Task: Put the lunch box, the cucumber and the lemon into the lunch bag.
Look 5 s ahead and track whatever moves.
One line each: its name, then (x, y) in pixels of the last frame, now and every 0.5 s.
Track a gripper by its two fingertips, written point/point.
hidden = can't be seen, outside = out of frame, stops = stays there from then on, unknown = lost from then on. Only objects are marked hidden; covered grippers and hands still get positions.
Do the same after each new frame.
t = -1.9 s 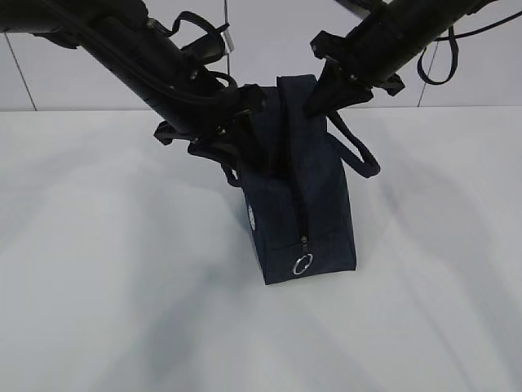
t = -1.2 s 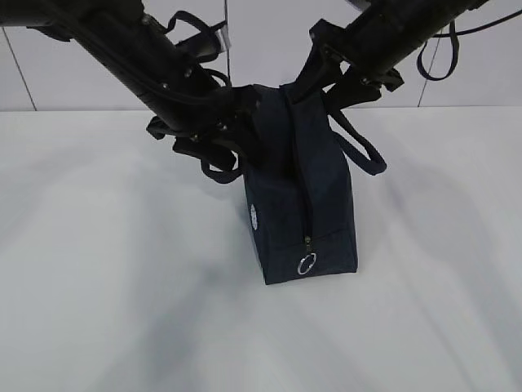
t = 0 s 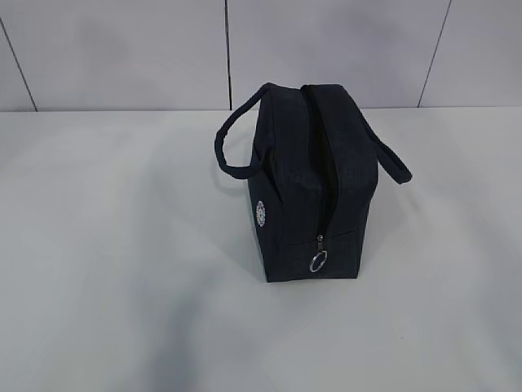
robot's left gripper: outside outside (88, 16)/(115, 28) (32, 75)/(54, 85) (36, 59)/(57, 63) (36, 61)/(57, 65) (32, 37)/(53, 39) (32, 36)/(53, 37) (33, 36)/(52, 37) stops
robot's right gripper: outside outside outside outside (516, 203)/outside (393, 214)/(414, 200) (312, 247)/(326, 235) (315, 244)/(326, 236) (281, 189)/(294, 179) (298, 227)/(327, 204) (310, 272)/(346, 263)

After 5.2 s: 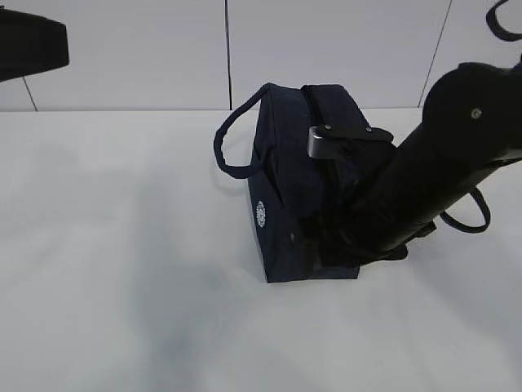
robot's left gripper: (36, 38)/(53, 40) (36, 38)/(53, 38) (37, 43)/(55, 44) (39, 52)/(57, 54) (40, 54)/(57, 56) (41, 61)/(58, 64) (42, 63)/(59, 66) (42, 63)/(59, 66) (42, 63)/(59, 66) (44, 76)/(61, 79) (44, 76)/(61, 80)
robot's right gripper: (303, 271)/(340, 266) (295, 271)/(332, 270) (292, 264)/(329, 264) (291, 275)/(327, 274) (301, 283)/(325, 283) (307, 284)/(323, 283) (325, 290)/(337, 289) (311, 301)/(331, 300) (288, 278)/(316, 278) (294, 279)/(317, 279) (301, 278)/(316, 278)

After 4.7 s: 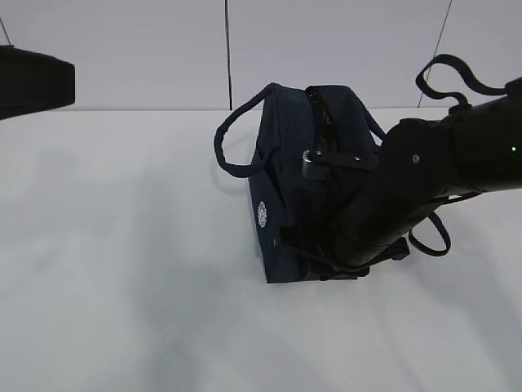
robot's left gripper: (44, 76)/(61, 80) (44, 76)/(61, 80) (44, 77)/(61, 81) (44, 77)/(61, 81) (44, 77)/(61, 81) (44, 77)/(61, 81) (44, 77)/(61, 81) (52, 95)/(69, 100) (69, 110)/(87, 116) stops
robot's right gripper: (298, 278)/(316, 278) (305, 278)/(318, 278) (322, 286)/(323, 286) (344, 278)/(345, 278) (363, 256)/(364, 256) (370, 232)/(371, 231) (362, 173)/(363, 173) (341, 138)/(341, 138) (376, 153)/(380, 152) (427, 195)/(432, 193) (450, 152)/(451, 152)

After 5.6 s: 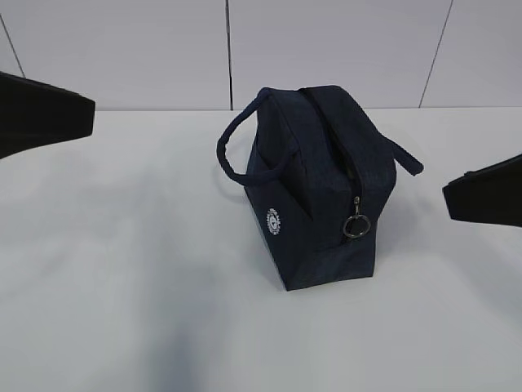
robot's left gripper: (66, 108)/(84, 116) (70, 111)/(89, 120) (72, 112)/(90, 121) (71, 112)/(89, 121) (71, 109)/(90, 119) (85, 110)/(105, 119) (87, 99)/(107, 109) (86, 96)/(106, 105) (85, 89)/(105, 99) stops
robot's right gripper: (450, 199)/(451, 199) (407, 212)/(407, 212) (388, 226)/(388, 225) (383, 243)/(395, 223) (365, 245)/(377, 227) (373, 220)/(384, 205) (370, 231)/(378, 214) (361, 241)/(368, 226) (349, 250)/(354, 236) (345, 248)/(350, 235) (331, 241)/(336, 233)

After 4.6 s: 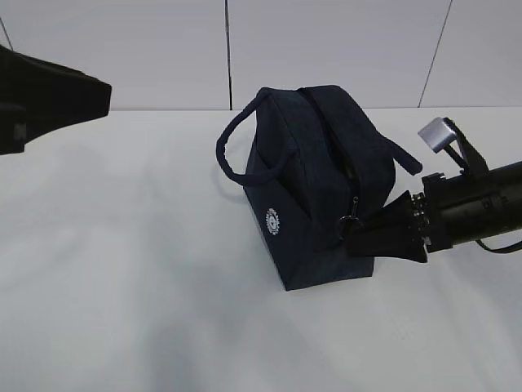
navy lunch bag: (316, 185) (316, 185) (316, 185) (316, 184) (315, 181) (315, 179) (317, 178) (317, 172) stops
robot's left gripper: (84, 88)/(104, 98) (84, 88)/(104, 98) (84, 88)/(104, 98) (84, 88)/(104, 98) (84, 88)/(104, 98) (84, 88)/(104, 98) (84, 88)/(104, 98) (106, 117)/(126, 128) (202, 143)/(222, 152) (255, 173)/(284, 184) (290, 179)/(319, 194)
robot's right gripper: (344, 249)/(349, 236) (331, 241)/(336, 232) (334, 237)/(337, 234) (336, 235)/(336, 235) (333, 234)/(333, 234) (339, 209)/(339, 209) (341, 192)/(341, 192) (336, 154)/(336, 154) (335, 151)/(335, 152) (335, 150)/(335, 150) (334, 144)/(334, 144)

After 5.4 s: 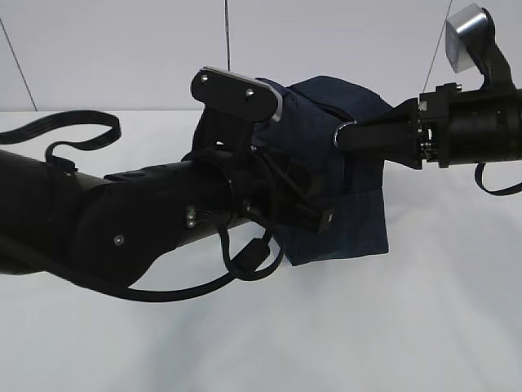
navy lunch bag: (317, 169) (315, 168) (314, 173) (314, 178) (312, 183) (310, 188) (309, 191) (309, 194) (308, 197) (306, 203) (303, 209)
robot's left gripper: (304, 170)/(338, 185) (320, 175)/(338, 180) (328, 190)/(329, 190) (328, 200)/(328, 201) (320, 215)/(321, 215) (319, 224)/(319, 224) (318, 237)/(318, 237) (317, 245)/(317, 245) (316, 253)/(316, 253) (313, 262)/(313, 262) (291, 278)/(291, 278)
robot's right gripper: (334, 143)/(334, 144) (334, 142)/(334, 143) (333, 128)/(333, 128) (334, 94)/(334, 94) (333, 94)/(333, 95) (329, 84)/(329, 84) (322, 75)/(322, 76) (317, 65)/(317, 66) (312, 57)/(312, 57) (310, 62)/(311, 62) (309, 67)/(310, 67)

